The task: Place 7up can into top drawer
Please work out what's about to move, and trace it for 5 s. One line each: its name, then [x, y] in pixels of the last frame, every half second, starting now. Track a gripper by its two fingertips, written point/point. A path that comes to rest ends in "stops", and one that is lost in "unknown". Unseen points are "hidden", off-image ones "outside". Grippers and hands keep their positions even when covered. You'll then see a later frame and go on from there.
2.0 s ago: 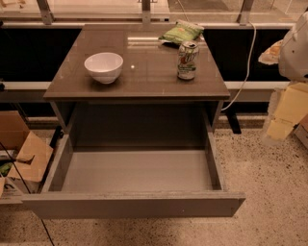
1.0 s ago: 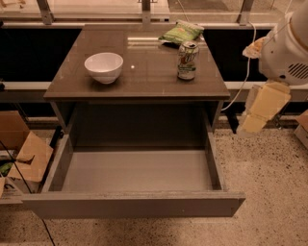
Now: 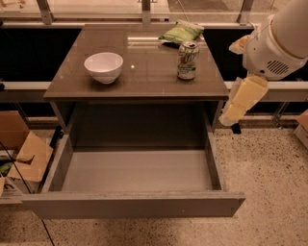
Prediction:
robot gripper: [224, 122]/[231, 48] [205, 120]/[218, 49] [196, 115]/[212, 49] [192, 109]/[210, 49] [189, 103]/[207, 48] [188, 97]/[212, 46] [181, 89]/[208, 42] [175, 82]/[198, 41] [172, 76]/[193, 41] [172, 70]/[190, 41] [172, 67]/[187, 42]

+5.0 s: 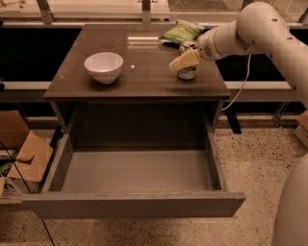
7up can: [188, 60] [188, 60] [187, 56] [177, 58] [166, 66] [159, 85] [152, 105] [150, 115] [147, 125] [146, 137] [150, 149]
robot gripper: [172, 67]/[187, 42] [175, 63]/[184, 49] [176, 59]/[182, 48] [166, 62]/[172, 49] [154, 72]/[160, 57] [147, 91]/[153, 75] [140, 111]/[146, 94] [138, 121]/[144, 105] [136, 132]/[142, 115] [135, 143]/[141, 128] [140, 154]/[145, 140]

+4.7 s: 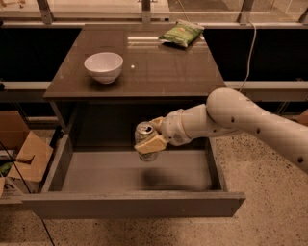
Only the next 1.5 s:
7up can: [147, 142] [151, 152] [154, 157] [155, 159]
robot gripper: [136, 148]/[142, 133] [141, 158]/[146, 143] [143, 163]/[150, 144] [143, 167]/[154, 141]

